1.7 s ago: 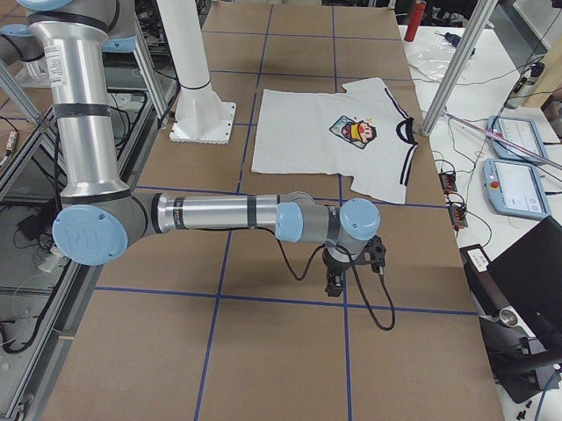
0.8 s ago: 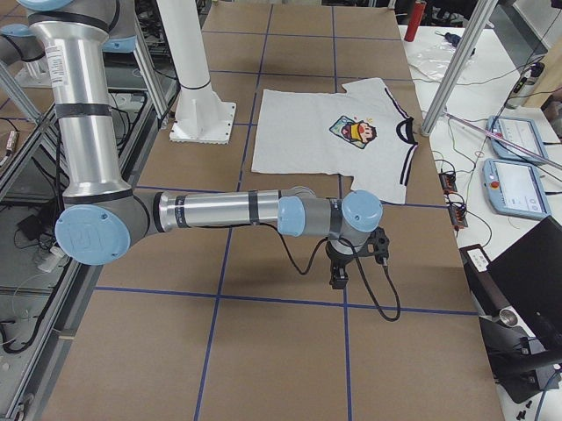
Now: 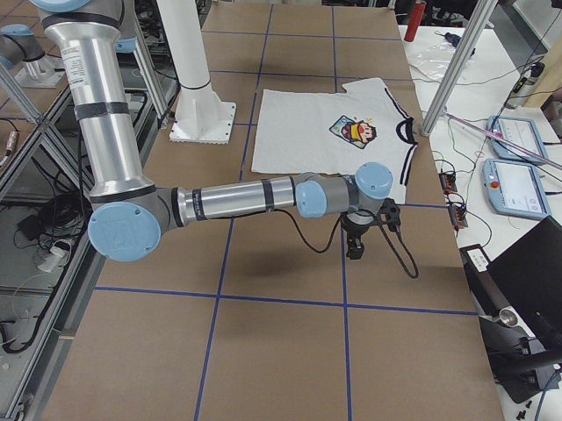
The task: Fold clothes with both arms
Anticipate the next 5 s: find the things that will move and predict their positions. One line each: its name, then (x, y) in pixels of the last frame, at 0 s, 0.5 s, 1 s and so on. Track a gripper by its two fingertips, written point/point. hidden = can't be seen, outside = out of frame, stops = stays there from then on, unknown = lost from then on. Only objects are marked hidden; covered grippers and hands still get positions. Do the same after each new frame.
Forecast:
robot's right gripper: (344, 228)/(349, 255) (370, 211)/(375, 235) (389, 189)/(392, 209) (402, 187)/(404, 206) (402, 190)/(400, 208) (405, 193)/(403, 208) (406, 195)/(403, 208) (405, 199)/(402, 207) (405, 200)/(405, 200) (399, 171)/(399, 171) (394, 151)/(394, 151)

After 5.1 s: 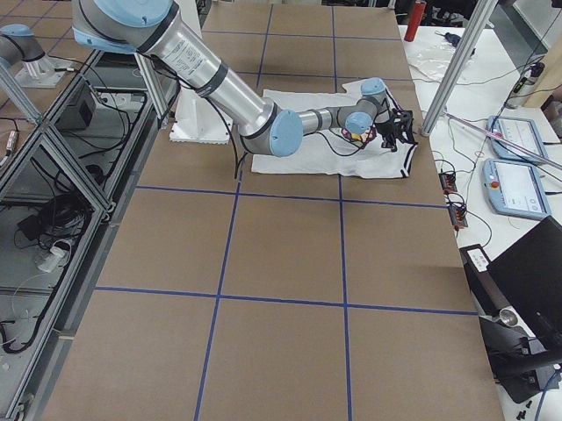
robot's left gripper: outside outside outside outside (355, 12)/(353, 18) (366, 37)/(367, 42) (374, 60)/(377, 66) (373, 73)/(376, 79) (373, 79)/(374, 83) (376, 81)/(376, 81) (380, 82)/(380, 82)
robot's right gripper: (395, 151)/(395, 151) (399, 148)/(399, 148) (397, 145)/(396, 148) (399, 130)/(395, 145) (390, 138)/(385, 158) (381, 154)/(375, 177) (370, 166)/(365, 190) stops

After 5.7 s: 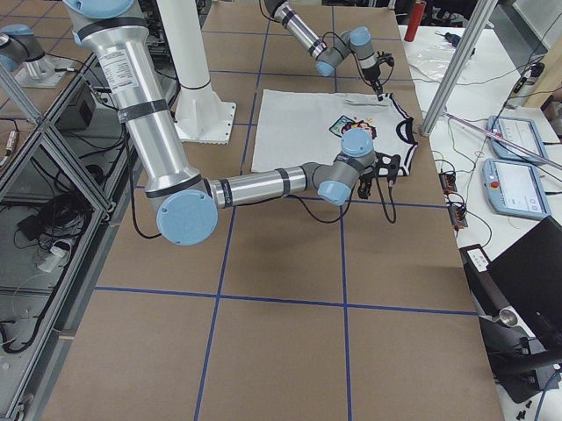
robot's left gripper: (381, 100)/(381, 100) (385, 100)/(386, 101) (376, 91)/(379, 96) (342, 70)/(342, 71) (325, 57)/(326, 56) (324, 56)/(324, 55) (323, 56)/(324, 56) (323, 57)/(324, 57) (323, 57)/(325, 57) (323, 57)/(324, 57) (312, 67)/(315, 67)
robot's right gripper: (374, 170)/(369, 194) (374, 172)/(368, 195) (369, 168)/(362, 191) (331, 164)/(322, 184) (286, 158)/(273, 174) (262, 158)/(248, 170) (260, 161)/(245, 172) (259, 162)/(245, 173) (259, 163)/(246, 172) (256, 169)/(252, 171) (254, 164)/(254, 164)

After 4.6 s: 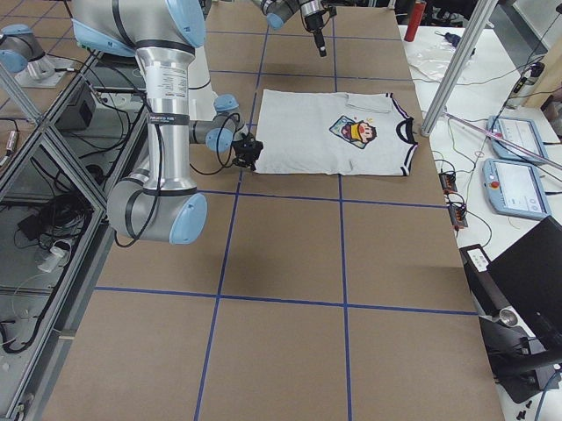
white printed t-shirt: (331, 133) (331, 133) (332, 133) (332, 132) (332, 132) (331, 132) (329, 131) (318, 126) (318, 126) (321, 128) (327, 128)
robot's left gripper: (323, 57)/(324, 57) (308, 71)/(311, 72) (277, 86)/(281, 92) (266, 88)/(271, 95) (264, 89)/(268, 96) (265, 91)/(266, 93) (264, 87)/(264, 87) (252, 79)/(252, 79) (242, 67)/(242, 67) (273, 65)/(273, 65) (320, 67)/(320, 67)
robot's right gripper: (255, 169)/(253, 171) (254, 163)/(254, 163) (255, 152)/(255, 153) (255, 151)/(255, 152) (255, 151)/(255, 151) (255, 150)/(255, 150) (255, 150)/(255, 150) (246, 142)/(246, 142) (237, 131)/(236, 131) (276, 126)/(275, 126) (321, 136)/(321, 137)

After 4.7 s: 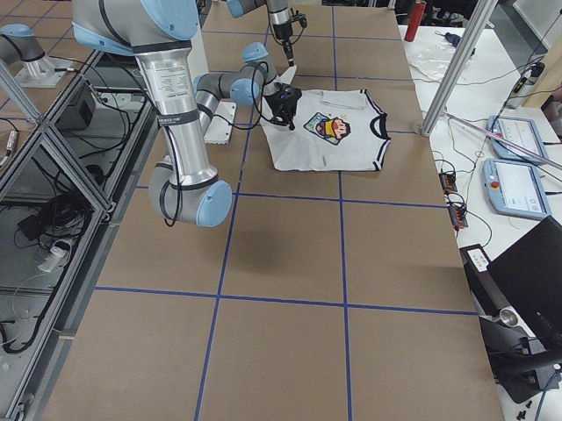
white printed t-shirt: (322, 128) (330, 128) (337, 129) (344, 129) (344, 129) (345, 130) (345, 130) (345, 130) (342, 130) (328, 133) (314, 135)
robot's left gripper: (294, 67)/(294, 67) (336, 67)/(336, 67) (355, 74)/(355, 74) (363, 82)/(364, 82) (365, 81)/(367, 83) (366, 78)/(368, 81) (363, 79)/(365, 81) stops
robot's right gripper: (295, 130)/(295, 130) (339, 141)/(339, 142) (372, 154)/(372, 154) (381, 160)/(381, 160) (391, 157)/(388, 161) (377, 146)/(367, 159) (335, 150)/(323, 163) (321, 157)/(309, 169) (318, 161)/(307, 172) (314, 166)/(310, 170) (297, 155)/(296, 155)

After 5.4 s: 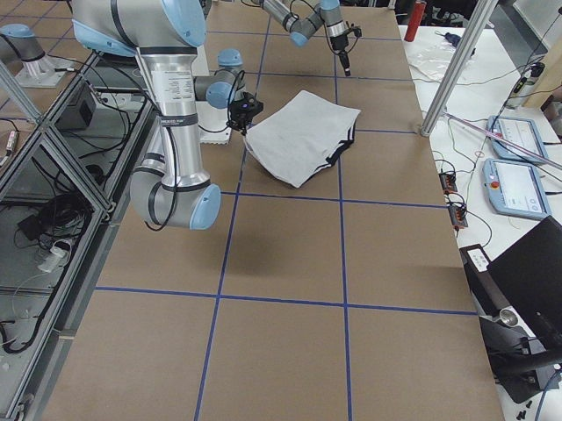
white printed t-shirt: (303, 137) (269, 142) (265, 143) (265, 143) (265, 143) (265, 143) (266, 143) (269, 142) (276, 140) (293, 133) (310, 127)
robot's left gripper: (348, 75)/(349, 77) (322, 71)/(326, 73) (289, 80)/(296, 84) (273, 94)/(279, 99) (274, 96)/(279, 101) (276, 98)/(280, 102) (281, 100)/(282, 100) (287, 98)/(288, 98) (300, 94)/(300, 94) (330, 85)/(330, 85) (365, 88)/(365, 88)
robot's right gripper: (246, 136)/(245, 136) (202, 136)/(201, 136) (234, 132)/(221, 140) (292, 126)/(276, 139) (305, 134)/(289, 147) (306, 137)/(290, 150) (308, 139)/(292, 151) (317, 137)/(301, 151) (321, 133)/(304, 147) (323, 130)/(307, 144) (326, 127)/(311, 142)

